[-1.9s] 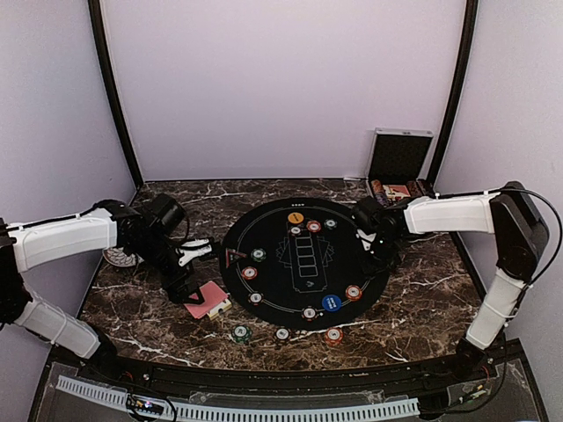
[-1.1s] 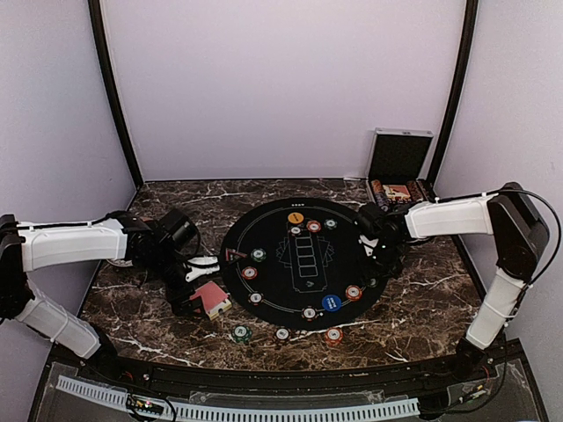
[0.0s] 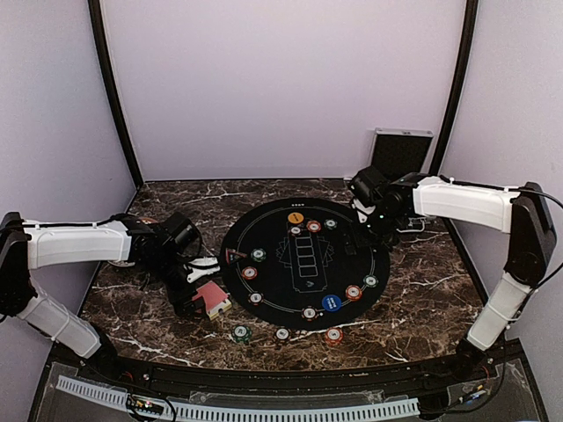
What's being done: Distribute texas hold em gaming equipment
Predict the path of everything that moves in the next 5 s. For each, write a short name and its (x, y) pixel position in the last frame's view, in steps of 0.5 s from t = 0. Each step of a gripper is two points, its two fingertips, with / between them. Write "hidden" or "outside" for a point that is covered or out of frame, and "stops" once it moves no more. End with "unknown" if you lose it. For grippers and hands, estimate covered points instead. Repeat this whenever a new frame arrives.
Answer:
blue and yellow card box: (212, 302) (212, 302) (213, 302) (213, 300) (212, 299) (211, 299) (210, 298) (209, 297) (209, 296) (205, 295) (205, 293)
left gripper: (203, 308)/(225, 269) (205, 309)/(226, 272) (209, 313)/(229, 278) (211, 313)/(231, 279) (208, 312)/(228, 278) (200, 302)/(219, 264) (187, 275)/(199, 227) (175, 261)/(182, 210) (163, 251)/(167, 199) (166, 267)/(173, 215) (181, 294)/(198, 244)
right gripper: (349, 252)/(383, 252) (339, 250)/(372, 249) (335, 254)/(368, 252) (323, 259)/(356, 257) (292, 271)/(324, 273) (262, 289)/(289, 295) (234, 305)/(253, 317) (218, 309)/(236, 324) (207, 309)/(226, 327) (205, 307)/(226, 326) (224, 296)/(247, 308)

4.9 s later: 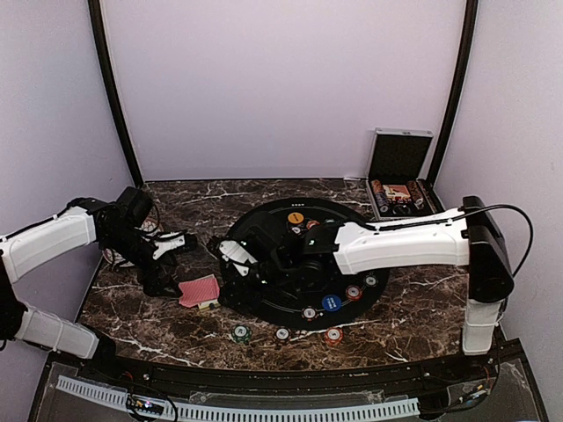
left gripper: (180, 293)/(195, 242) (186, 303)/(211, 259) (190, 303)/(214, 260) (190, 304)/(215, 261) (191, 305)/(216, 263) (192, 306)/(216, 264) (193, 306)/(216, 264) (194, 307)/(218, 264) (197, 308)/(220, 267) stops
right gripper: (220, 298)/(245, 309) (247, 283)/(264, 302) (249, 281)/(266, 300) (249, 280)/(267, 300) (249, 280)/(267, 300) (249, 280)/(267, 300) (249, 280)/(267, 300) (249, 280)/(267, 300) (249, 280)/(267, 300) (256, 278)/(270, 297) (259, 276)/(271, 294)

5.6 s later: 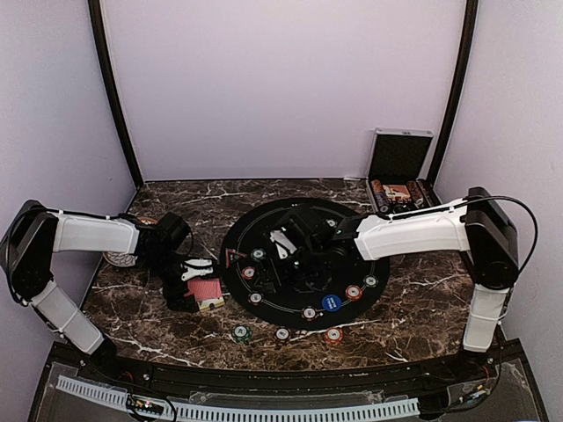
red-backed card deck: (201, 289) (201, 289) (202, 289) (202, 288) (202, 288) (201, 286) (204, 271) (209, 261) (213, 258) (216, 256) (220, 256)
left gripper: (198, 309)/(221, 271) (198, 309)/(221, 271) (197, 305)/(220, 271) (197, 302)/(220, 272) (197, 302)/(220, 272) (194, 299)/(218, 269) (196, 286)/(220, 253) (201, 277)/(224, 241) (205, 274)/(227, 237) (208, 272)/(230, 234) (211, 268)/(232, 228)
right gripper: (260, 275)/(270, 292) (260, 276)/(270, 293) (260, 278)/(269, 295) (260, 279)/(268, 296) (261, 277)/(268, 294) (256, 273)/(264, 287) (238, 268)/(250, 280) (225, 262)/(238, 274) (218, 256)/(229, 270) (214, 253)/(224, 266) (216, 254)/(223, 263)

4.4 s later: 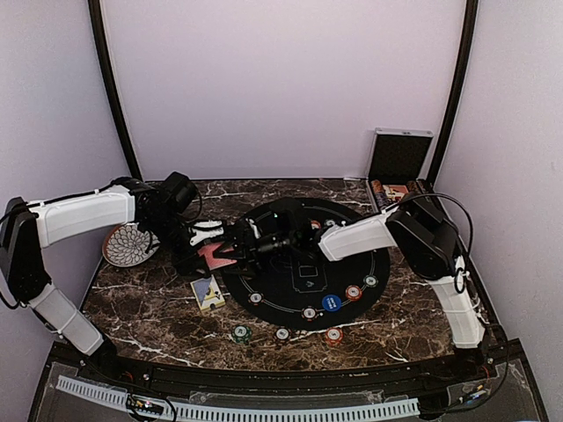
red-backed card deck: (216, 256) (219, 255) (222, 259) (224, 258) (223, 253) (223, 249) (223, 248) stops
left gripper: (208, 273)/(229, 235) (209, 270)/(232, 233) (215, 261)/(233, 212) (211, 241)/(219, 187) (206, 255)/(225, 207) (205, 264)/(232, 220) (211, 264)/(239, 222) (215, 264)/(241, 223) (218, 261)/(241, 225) stops
right gripper: (214, 253)/(224, 267) (214, 253)/(222, 263) (221, 257)/(225, 262) (223, 257)/(227, 261) (222, 252)/(226, 257) (222, 248)/(225, 253) (221, 246)/(225, 252) (220, 246)/(225, 251) (220, 245)/(225, 251) (219, 243)/(225, 253) (218, 241)/(227, 257)

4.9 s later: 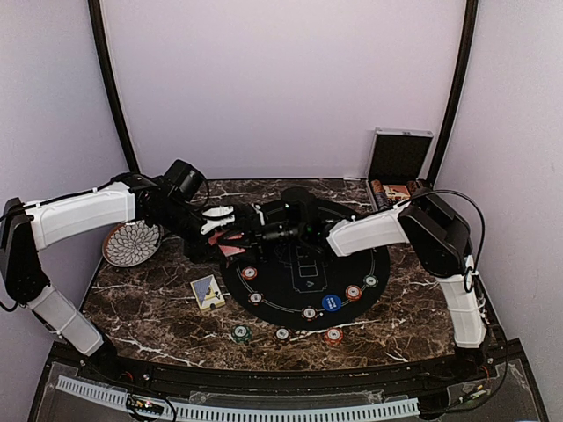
right gripper: (217, 240)/(226, 256) (219, 242)/(230, 259) (216, 237)/(234, 256) (217, 243)/(235, 258) (222, 243)/(239, 256) (229, 243)/(242, 252) (236, 244)/(241, 248) (239, 245)/(242, 248) (239, 243)/(241, 246) (238, 240)/(240, 243) (240, 245)/(243, 248)

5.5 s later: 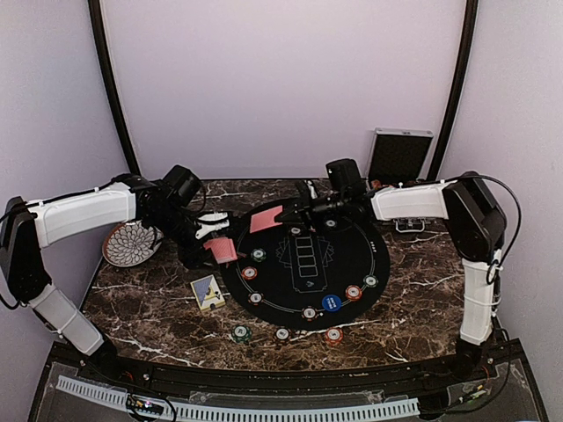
red-backed playing card: (267, 219) (246, 225) (242, 230) (241, 235) (242, 236) (241, 236) (241, 236) (241, 236) hidden hidden (241, 236)
right gripper: (274, 217)/(276, 220) (251, 224)/(253, 227) (247, 229)/(249, 232) (241, 224)/(252, 234) (262, 220)/(276, 235) (243, 233)/(258, 248) (224, 243)/(240, 259) (215, 242)/(231, 261) (208, 243)/(224, 263) (212, 244)/(229, 261) (220, 243)/(238, 258)

